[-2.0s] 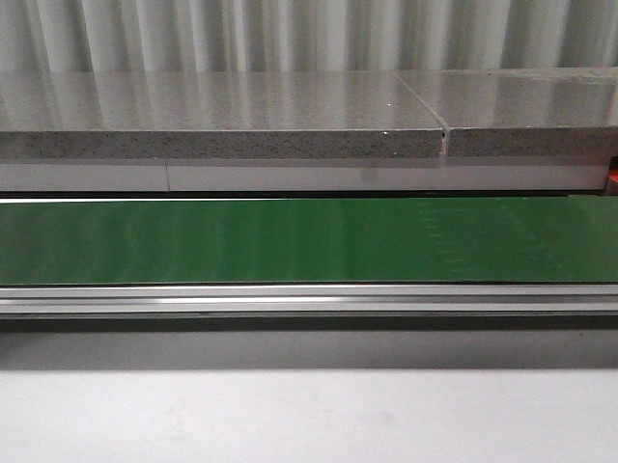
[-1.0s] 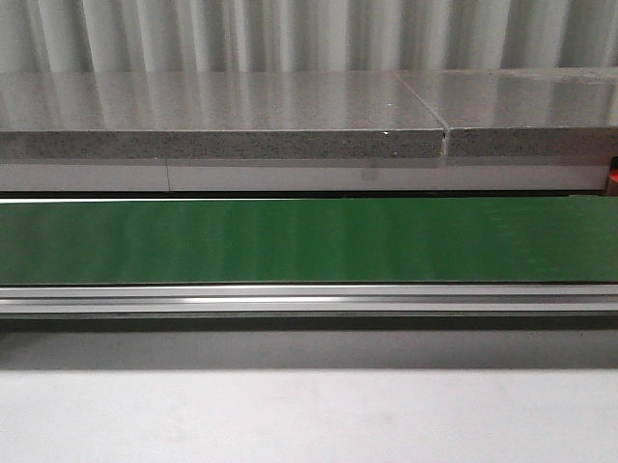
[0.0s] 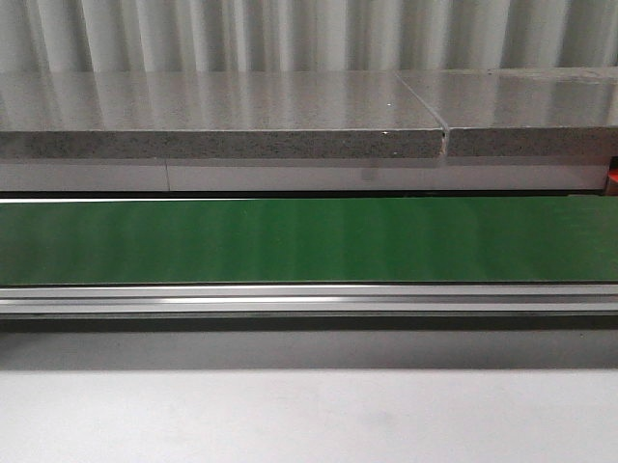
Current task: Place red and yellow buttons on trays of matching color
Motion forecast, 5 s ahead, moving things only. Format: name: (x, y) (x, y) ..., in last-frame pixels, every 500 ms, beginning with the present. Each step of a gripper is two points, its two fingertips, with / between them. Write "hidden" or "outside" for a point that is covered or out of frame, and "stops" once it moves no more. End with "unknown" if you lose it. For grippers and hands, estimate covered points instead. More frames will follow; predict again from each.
red mushroom push button: hidden hidden hidden hidden (7, 202) (32, 200) (66, 199) (107, 198) (146, 197) (184, 197) (221, 197)

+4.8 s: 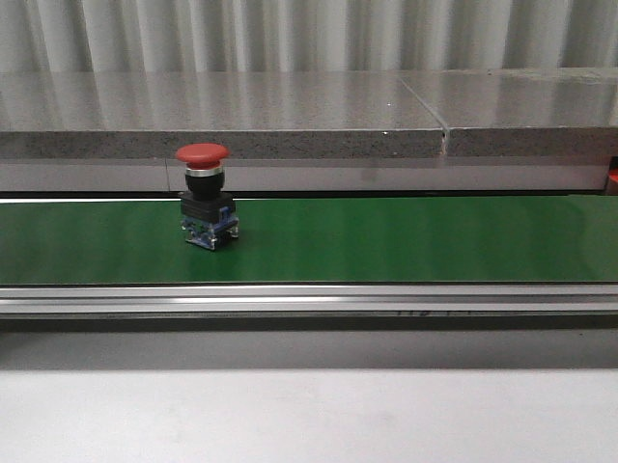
red mushroom push button: (207, 197) (243, 197) (280, 197) (317, 196) (353, 196) (391, 196) (428, 195) (466, 195) (505, 194) (528, 194) hidden
yellow mushroom push button: hidden hidden hidden hidden (1, 210) (21, 200) (54, 200) (90, 199) (128, 199) (164, 199) (200, 198)

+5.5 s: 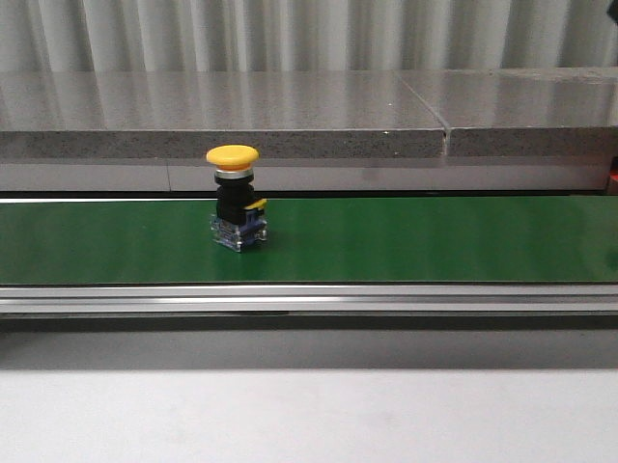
yellow mushroom push button: (237, 198) (273, 198) (310, 198) (347, 197) (385, 197) (423, 197) (463, 196) (504, 196) (528, 196) hidden hidden
black gripper: outside outside outside outside outside outside (528, 151)/(610, 136) (509, 186)/(582, 172) (494, 212)/(560, 200) outside outside

